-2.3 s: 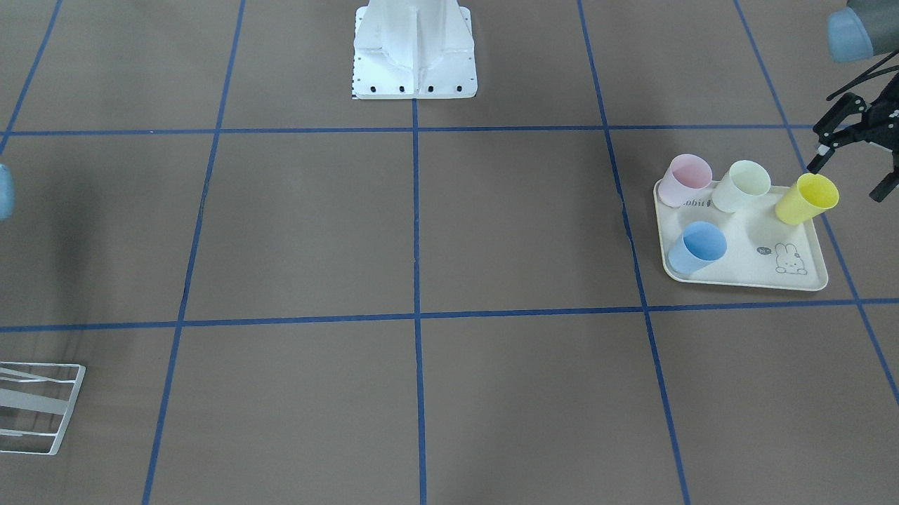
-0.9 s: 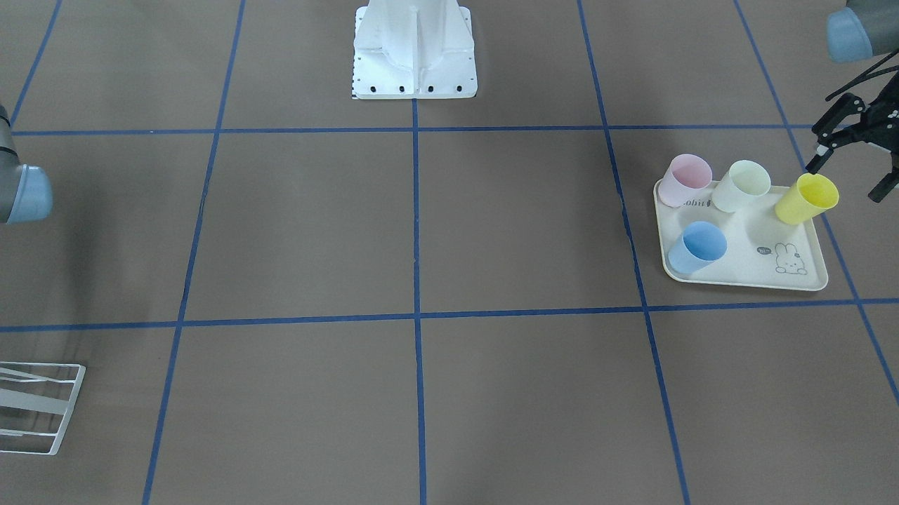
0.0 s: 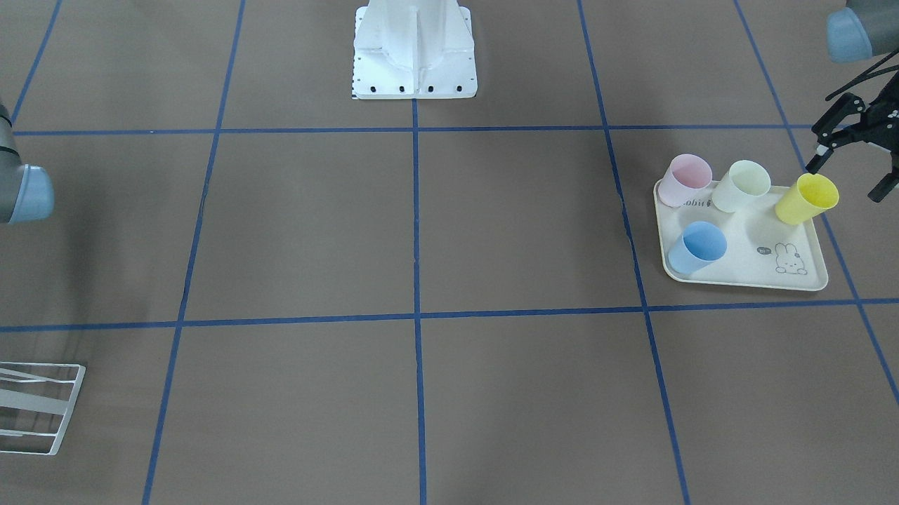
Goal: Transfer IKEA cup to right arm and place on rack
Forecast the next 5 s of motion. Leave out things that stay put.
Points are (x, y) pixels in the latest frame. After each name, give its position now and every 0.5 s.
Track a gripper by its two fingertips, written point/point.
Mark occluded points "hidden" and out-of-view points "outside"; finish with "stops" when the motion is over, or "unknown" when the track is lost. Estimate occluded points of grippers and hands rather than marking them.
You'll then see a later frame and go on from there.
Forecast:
robot's left gripper: (870, 199)/(811, 173) (870, 199)/(812, 173) (870, 199)/(811, 174) (871, 201)/(812, 175) (879, 214)/(817, 191) (807, 242)/(752, 225) (764, 253)/(714, 239) (751, 255)/(709, 244) (732, 255)/(717, 251) (725, 254)/(711, 250) (720, 251)/(718, 251)
robot's right gripper: outside outside outside outside (147, 274)/(84, 316) (245, 230)/(190, 272) (277, 215)/(226, 258) stops

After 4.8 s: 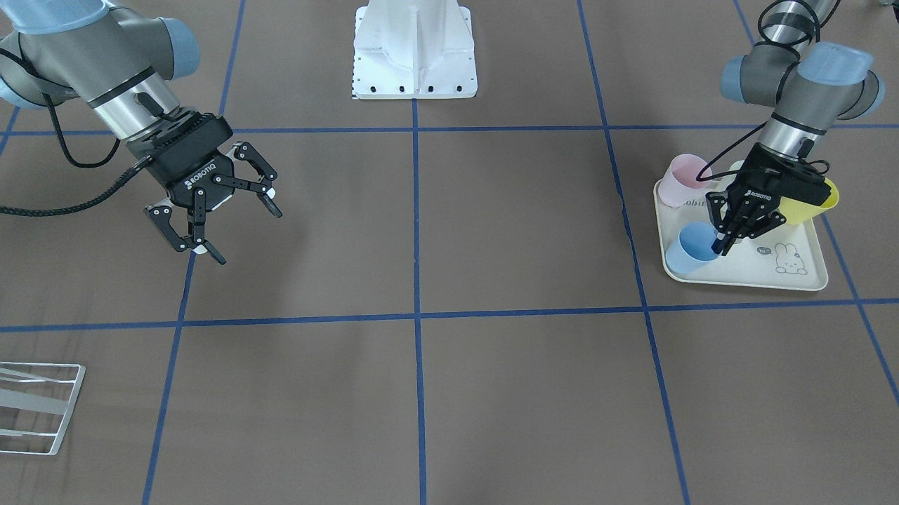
blue cup: (694, 248) (698, 237) (681, 217) (603, 172) (526, 126) (502, 121) (481, 118) (461, 115) (460, 118) stops
robot's left gripper: (722, 253)/(713, 250) (721, 249)/(719, 249) (726, 228)/(724, 228) (655, 175)/(654, 174) (558, 141)/(558, 140) (505, 132)/(504, 131) (494, 129)/(493, 128) (490, 130)/(489, 129) (487, 139)/(486, 138) (487, 140)/(486, 139) (496, 145)/(482, 132)
robot's right gripper: (277, 218)/(226, 260) (280, 216)/(231, 259) (313, 203)/(270, 246) (383, 173)/(352, 216) (432, 147)/(402, 184) (455, 125)/(427, 163) (459, 120)/(432, 157) (459, 117)/(433, 155) (461, 113)/(435, 151) (462, 119)/(442, 148) (461, 121)/(441, 149)

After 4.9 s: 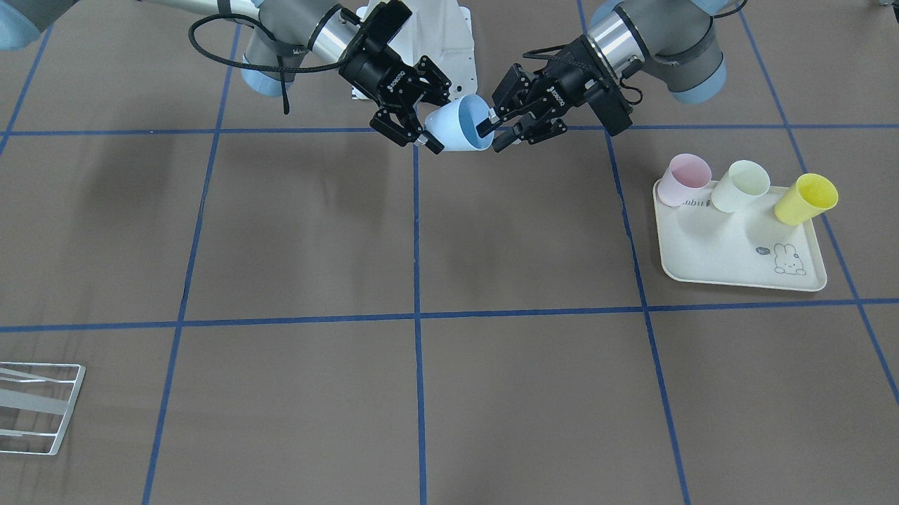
blue cup: (458, 123) (454, 128) (390, 170) (302, 219) (148, 255) hidden hidden hidden hidden hidden hidden
robot's left gripper: (492, 143)/(483, 134) (542, 168)/(508, 139) (657, 202)/(609, 179) (794, 203)/(732, 180) (822, 195)/(759, 173) (820, 193)/(758, 171) stops
robot's right gripper: (461, 121)/(442, 149) (457, 123)/(437, 150) (420, 148)/(395, 171) (303, 208)/(275, 226) (81, 249)/(55, 277) outside outside outside outside outside outside

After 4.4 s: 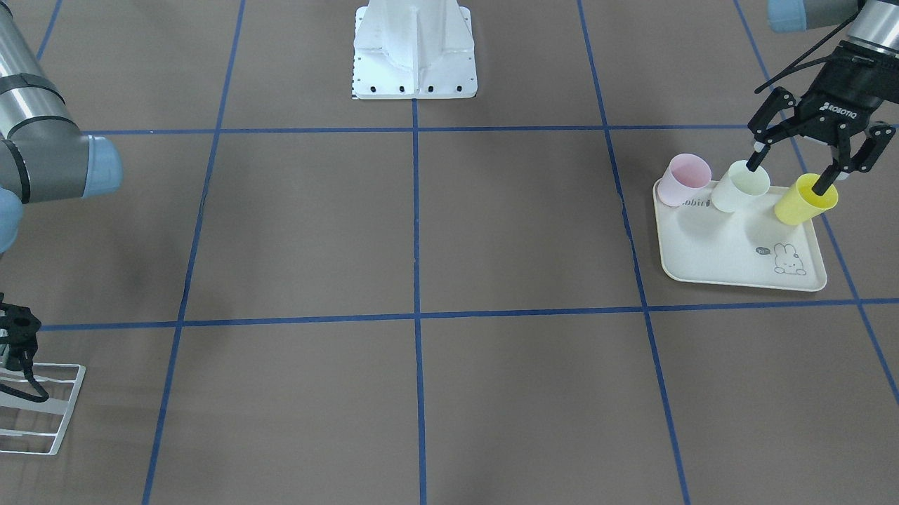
robot's left gripper: (814, 192)/(752, 170) (814, 192)/(752, 169) (814, 192)/(752, 170) (814, 193)/(752, 170) (819, 196)/(757, 173) (841, 183)/(780, 163) (874, 197)/(816, 181) (882, 199)/(828, 185) (873, 201)/(829, 189) (859, 203)/(830, 195) (847, 207)/(823, 199)
robot's right gripper: outside outside outside outside (96, 352)/(44, 395) (286, 255)/(231, 283) (383, 173)/(337, 208) (396, 154)/(354, 192) (394, 156)/(352, 194) stops

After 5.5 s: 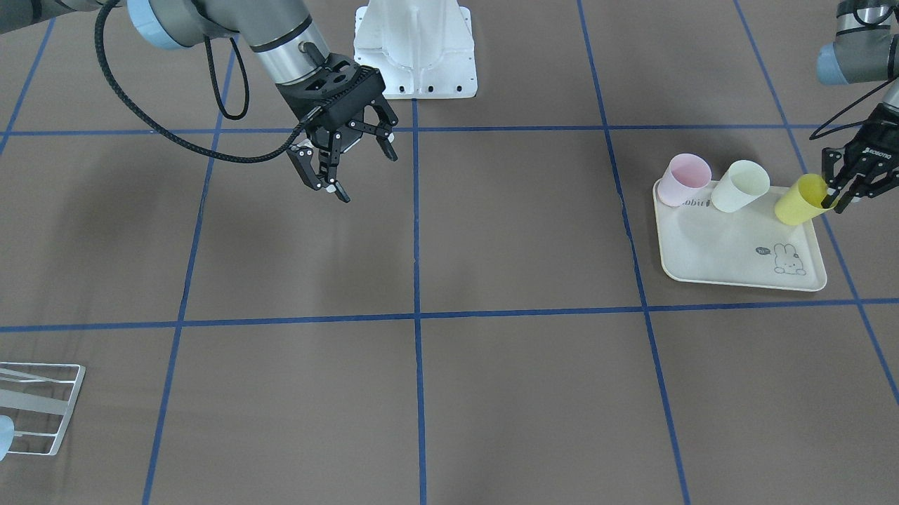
yellow cup: (804, 199) (796, 196) (801, 198) (817, 202) (734, 180) (628, 150) (530, 137) (488, 140) (475, 142) (462, 144) (459, 147)
robot's left gripper: (839, 212)/(822, 206) (816, 203)/(815, 203) (836, 206)/(835, 206) (856, 214)/(855, 213) (823, 187)/(823, 187) (682, 156)/(682, 155) (551, 153)/(551, 152) (500, 155)/(499, 155) (491, 154)/(490, 153) stops
robot's right gripper: (390, 160)/(347, 198) (390, 160)/(348, 198) (391, 162)/(347, 200) (396, 167)/(354, 205) (424, 168)/(388, 210) (450, 156)/(422, 200) (461, 137)/(438, 181) (464, 131)/(443, 176) (465, 130)/(443, 175) (465, 130)/(443, 174) (465, 139)/(449, 171)

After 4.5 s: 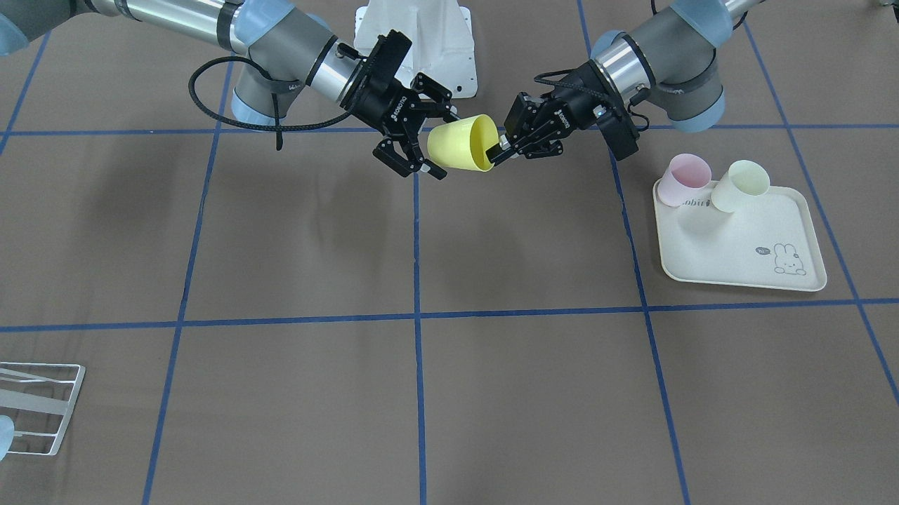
yellow cup: (462, 144) (459, 147) (457, 149) (406, 162) (280, 193) (153, 224) (88, 240) hidden hidden hidden hidden
robot's left gripper: (491, 158)/(491, 157) (491, 157)/(490, 157) (507, 169)/(490, 149) (587, 200)/(552, 169) (732, 203)/(685, 172) (857, 208)/(800, 177) (888, 206)/(830, 175) stops
robot's right gripper: (465, 130)/(443, 174) (465, 139)/(449, 171) (461, 141)/(446, 174) (447, 163)/(429, 194) (379, 200)/(354, 227) (212, 223)/(178, 250) outside outside outside outside outside

